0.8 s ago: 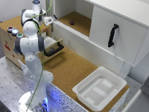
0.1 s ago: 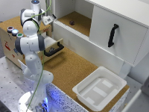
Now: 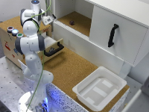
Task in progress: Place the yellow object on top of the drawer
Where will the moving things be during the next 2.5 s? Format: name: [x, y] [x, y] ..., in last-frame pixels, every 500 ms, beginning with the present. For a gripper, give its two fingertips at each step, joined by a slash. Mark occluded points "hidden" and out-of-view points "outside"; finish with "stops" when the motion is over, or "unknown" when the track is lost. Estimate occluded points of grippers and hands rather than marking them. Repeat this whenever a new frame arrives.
gripper: [40, 25]/[37, 27] [40, 26]/[37, 27] [41, 22]/[37, 25] [42, 19]/[35, 24] stops

